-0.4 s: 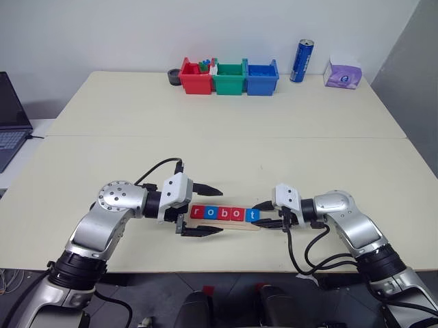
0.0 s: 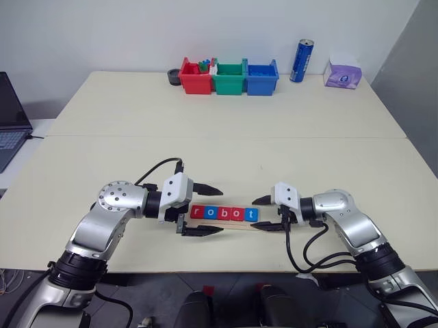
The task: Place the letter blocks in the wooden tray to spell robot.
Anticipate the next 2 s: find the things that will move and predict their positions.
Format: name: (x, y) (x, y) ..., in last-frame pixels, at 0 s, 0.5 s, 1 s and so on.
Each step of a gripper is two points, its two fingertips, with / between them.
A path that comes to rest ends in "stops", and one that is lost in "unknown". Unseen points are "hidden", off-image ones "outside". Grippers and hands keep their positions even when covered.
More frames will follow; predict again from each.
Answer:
right gripper: (252, 203)/(250, 225) (264, 190)/(260, 217) (259, 210)/(259, 212) (256, 211)/(256, 213) (252, 209)/(252, 211)

